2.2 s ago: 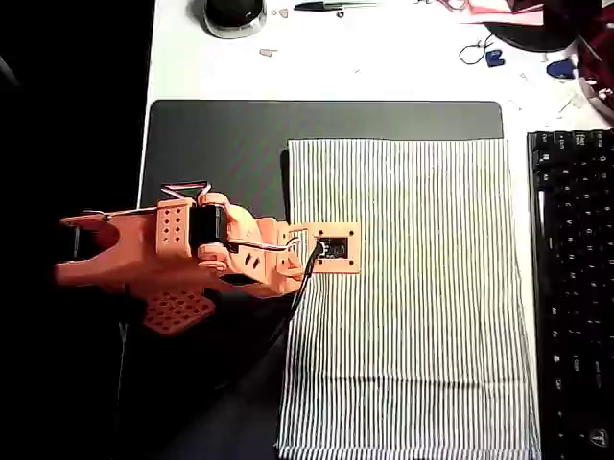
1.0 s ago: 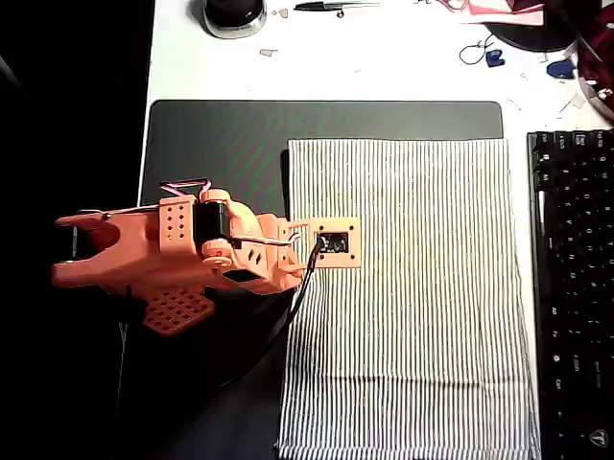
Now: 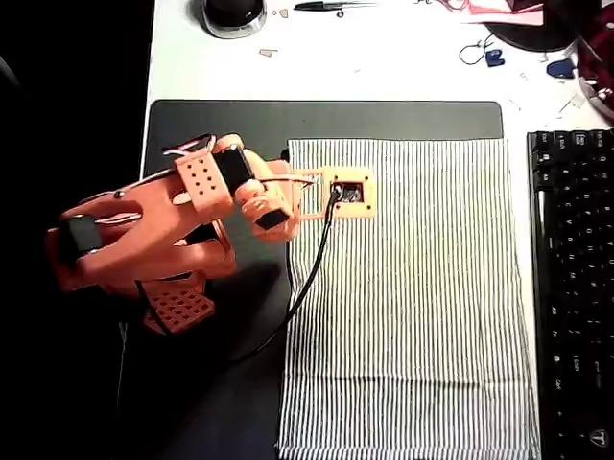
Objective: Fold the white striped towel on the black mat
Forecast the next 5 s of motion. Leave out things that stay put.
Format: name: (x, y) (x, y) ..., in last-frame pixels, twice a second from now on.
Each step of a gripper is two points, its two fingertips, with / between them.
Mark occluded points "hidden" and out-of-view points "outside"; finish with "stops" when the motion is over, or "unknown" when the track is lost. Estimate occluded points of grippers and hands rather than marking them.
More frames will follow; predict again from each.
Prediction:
white striped towel: (404, 306) (404, 306) (404, 306) (404, 306) (404, 306) (405, 309) (405, 325) (402, 348) (398, 371) (395, 391) (395, 391)
orange robot gripper: (288, 232)/(289, 219) (320, 178)/(317, 154) (354, 154)/(350, 124) (373, 160)/(369, 129) (378, 159)/(377, 147) (380, 169)/(380, 162) (383, 224)/(384, 217) outside outside outside (378, 312)/(381, 292)

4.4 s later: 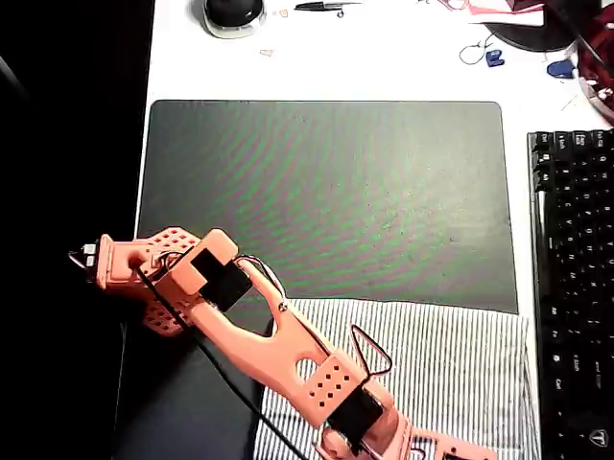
white striped towel: (395, 391) (395, 391) (396, 381) (398, 356) (400, 330) (400, 300) (399, 276) (399, 276) (399, 276) (401, 277) (405, 280)
orange robot gripper: outside outside (380, 302)/(382, 284) (385, 277)/(386, 263) (390, 251)/(389, 242) (390, 220)/(388, 212) (362, 217)/(359, 203) (304, 258)/(304, 239) (278, 283)/(280, 264) (292, 301)/(294, 284) (305, 315)/(307, 303)

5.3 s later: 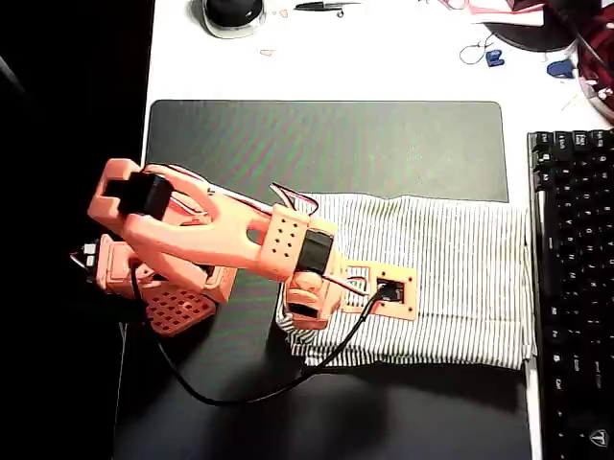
orange robot gripper: (309, 317)/(311, 308) (311, 299)/(312, 291) (281, 311)/(282, 304) (276, 288)/(277, 281) (308, 281)/(307, 273) (304, 281)/(303, 274) stops

